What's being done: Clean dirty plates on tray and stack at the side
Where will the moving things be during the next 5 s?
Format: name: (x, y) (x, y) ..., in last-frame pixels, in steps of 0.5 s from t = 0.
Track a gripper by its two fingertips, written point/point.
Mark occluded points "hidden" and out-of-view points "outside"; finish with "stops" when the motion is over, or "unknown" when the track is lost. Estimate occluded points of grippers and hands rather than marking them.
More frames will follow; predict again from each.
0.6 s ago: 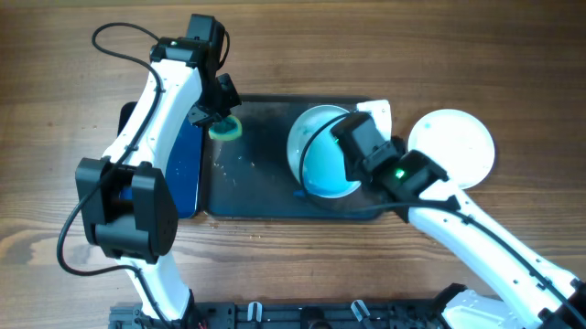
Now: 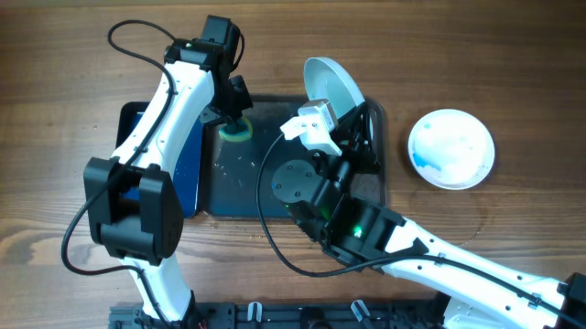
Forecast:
white plate with blue smear: (339, 103) (388, 122) (437, 141) (451, 148) stops
green and yellow sponge: (235, 130) (235, 130) (235, 130) (218, 137) (192, 145) (166, 153) (161, 154) stops
robot's left gripper: (232, 115)/(233, 115) (232, 115)/(233, 115) (233, 115)/(233, 115) (220, 123)/(220, 123) (157, 163)/(170, 158) (133, 97)/(185, 87) (134, 95)/(186, 86) (135, 95)/(187, 86) (135, 95)/(187, 86) (135, 95)/(187, 86) (148, 127)/(200, 129)
robot's right gripper: (364, 105)/(365, 105) (341, 130)/(341, 130) (472, 155)/(472, 155) (445, 140)/(474, 156) (379, 129)/(415, 132) (398, 73)/(449, 67) (411, 90)/(466, 68) (409, 157)/(463, 137) (408, 171)/(453, 165) stops

